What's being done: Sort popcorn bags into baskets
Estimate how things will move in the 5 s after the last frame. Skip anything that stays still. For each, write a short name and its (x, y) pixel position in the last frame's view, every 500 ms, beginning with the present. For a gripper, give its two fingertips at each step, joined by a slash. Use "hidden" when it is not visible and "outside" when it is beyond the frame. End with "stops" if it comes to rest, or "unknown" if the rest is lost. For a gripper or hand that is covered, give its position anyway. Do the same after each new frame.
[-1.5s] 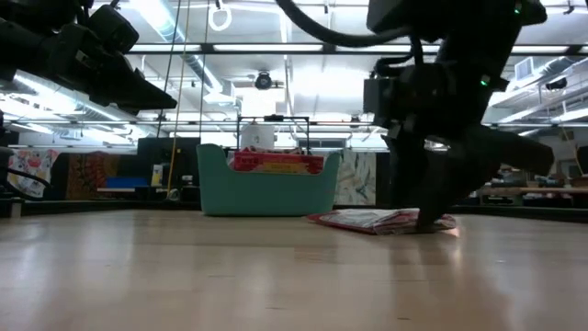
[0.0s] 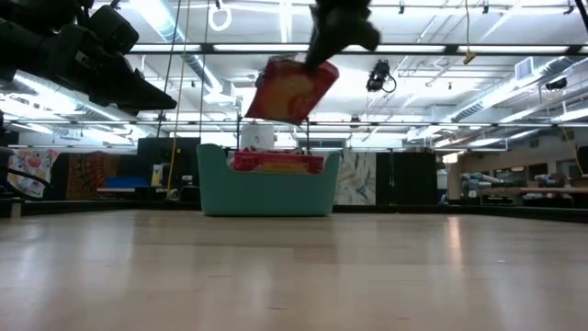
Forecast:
red popcorn bag: (291, 90) (268, 122) (271, 147) (283, 154) stops
robot's left gripper: (176, 104)/(173, 101) (176, 104)/(173, 101) (176, 104)/(173, 101) (176, 104)/(173, 101) (176, 104)/(172, 101) (171, 87)/(168, 84) (165, 77)/(161, 73) stops
robot's right gripper: (310, 73)/(310, 72) (275, 96)/(275, 96) (290, 138)/(289, 137) (312, 144)/(309, 137) (323, 118)/(321, 110) (360, 96)/(363, 92) (385, 106)/(388, 104) (408, 114)/(413, 116) (421, 107)/(425, 112) (435, 100)/(437, 107) (445, 114)/(447, 121)

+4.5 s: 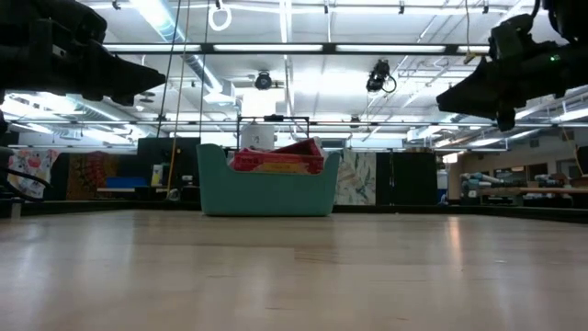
robot's left gripper: (164, 78)/(160, 75) (164, 78)/(160, 75) (160, 90)/(154, 85) (154, 116)/(148, 114) (150, 127)/(145, 125) stops
robot's right gripper: (435, 100)/(437, 107) (445, 114)/(447, 121) (446, 120)/(448, 127) (448, 137)/(449, 142) (448, 144)/(449, 147) stops

